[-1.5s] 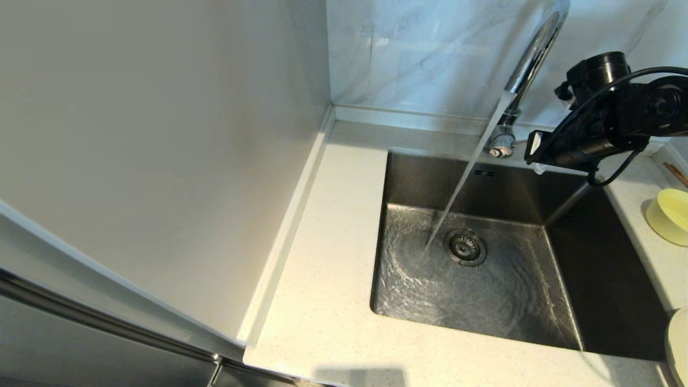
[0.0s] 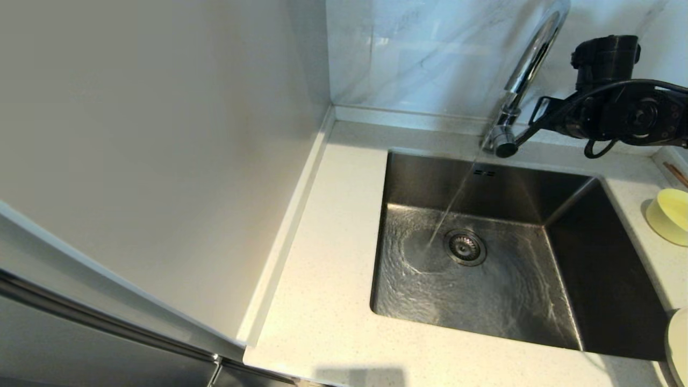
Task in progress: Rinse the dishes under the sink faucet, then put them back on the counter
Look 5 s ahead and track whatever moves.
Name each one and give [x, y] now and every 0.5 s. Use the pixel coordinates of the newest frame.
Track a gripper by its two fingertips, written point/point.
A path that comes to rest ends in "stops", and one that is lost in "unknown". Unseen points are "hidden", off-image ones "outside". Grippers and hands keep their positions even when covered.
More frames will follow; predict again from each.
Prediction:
robot's right gripper: [550, 118]/[551, 118] [561, 119]/[563, 119] [604, 144]/[605, 144] [658, 232]/[660, 232] outside outside outside outside outside outside outside

